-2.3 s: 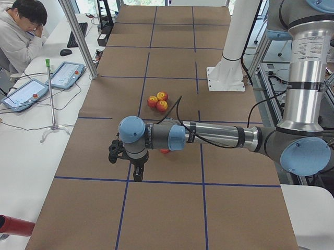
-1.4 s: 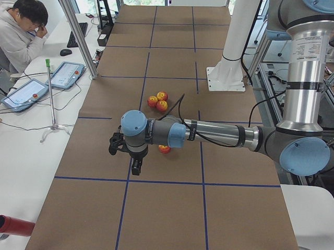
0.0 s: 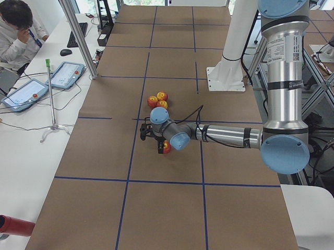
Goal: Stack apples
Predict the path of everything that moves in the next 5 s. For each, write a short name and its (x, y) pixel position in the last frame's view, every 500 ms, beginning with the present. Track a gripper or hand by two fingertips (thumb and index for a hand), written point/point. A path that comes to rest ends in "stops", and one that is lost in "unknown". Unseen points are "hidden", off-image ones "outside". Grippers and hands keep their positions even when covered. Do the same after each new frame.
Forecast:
red-yellow apple: (164, 148) (164, 148) (164, 148) (161, 127) (158, 107) (157, 96) stops
human hand on the left: (26, 31)/(28, 29) (28, 37)/(30, 38) (29, 43)/(32, 47) (33, 46)/(36, 49) (37, 48)/(40, 50) (39, 49)/(42, 51) stops
human hand on the right: (44, 39)/(48, 37) (45, 38)/(49, 37) (45, 38)/(50, 36) (43, 40)/(47, 39) (41, 43)/(45, 41) (40, 44)/(43, 43) outside outside outside outside outside
robot's left gripper: (161, 151)/(162, 137) (163, 154)/(164, 140) (164, 155)/(165, 141) (164, 146)/(165, 136) (156, 112)/(157, 102) (157, 100)/(157, 92) stops

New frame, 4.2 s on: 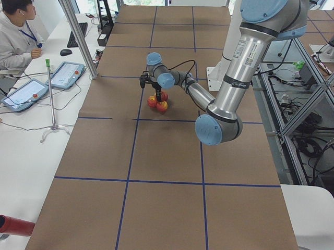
human hand on the left: (39, 49)/(42, 51) (39, 49)/(42, 51) (40, 49)/(43, 51) (41, 45)/(44, 46) (42, 39)/(45, 40) (44, 33)/(47, 34) (44, 30)/(47, 30) stops
human hand on the right: outside outside (42, 44)/(45, 42) (42, 40)/(46, 39) (43, 35)/(46, 34) (43, 30)/(47, 30) stops
robot's left gripper: (160, 102)/(160, 94) (159, 101)/(160, 93) (159, 101)/(160, 93) (159, 102)/(160, 92) (159, 101)/(159, 90) (147, 98)/(148, 87) (135, 128)/(140, 115) (122, 174)/(130, 158) (133, 187)/(141, 169) (138, 181)/(145, 163) (149, 176)/(153, 157)

